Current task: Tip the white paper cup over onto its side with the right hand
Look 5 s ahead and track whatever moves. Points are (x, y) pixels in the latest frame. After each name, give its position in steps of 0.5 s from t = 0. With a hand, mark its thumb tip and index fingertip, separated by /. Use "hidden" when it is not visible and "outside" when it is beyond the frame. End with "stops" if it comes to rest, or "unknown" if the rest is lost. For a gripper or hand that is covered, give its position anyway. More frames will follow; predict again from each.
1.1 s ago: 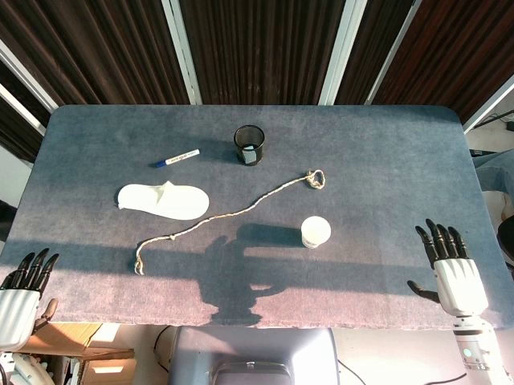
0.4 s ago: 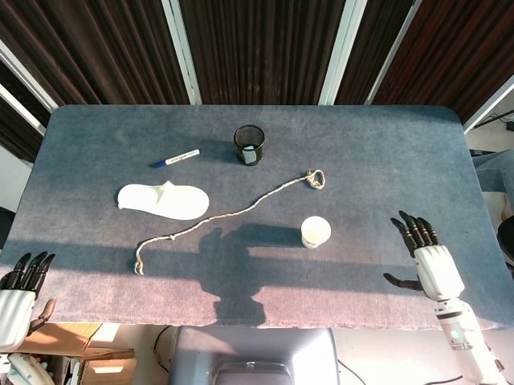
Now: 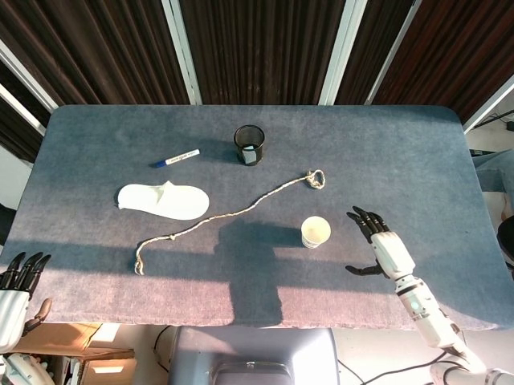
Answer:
white paper cup: (316, 232) (316, 232) (316, 232) (318, 229) (324, 233) (337, 248) (337, 250) (337, 250) (337, 248) (335, 242) (332, 239)
left robot hand: (50, 298)/(51, 255) (51, 300)/(54, 261) (55, 302)/(60, 265) stops
right robot hand: (346, 267)/(347, 213) (326, 256)/(330, 204) (310, 251)/(312, 205) (311, 242)/(314, 212) (325, 247)/(317, 218) (335, 257)/(323, 233) (340, 260)/(321, 224) (352, 264)/(337, 217) (352, 258)/(341, 221) (348, 251)/(337, 224) (352, 236)/(337, 220)

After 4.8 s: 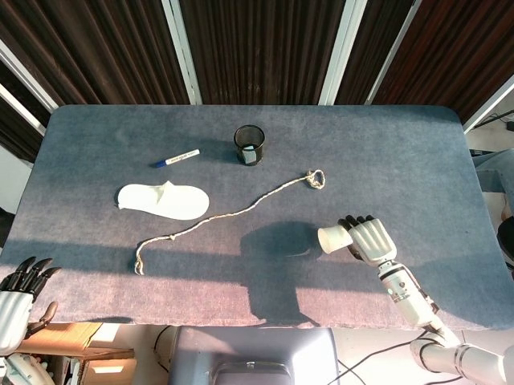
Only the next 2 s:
white paper cup: (336, 237) (327, 242) (321, 246) (325, 253) (326, 258)
right robot hand: (349, 246)/(339, 221) (357, 220)/(333, 217) (339, 239)/(329, 223) (347, 241)/(323, 216) (341, 251)/(312, 217)

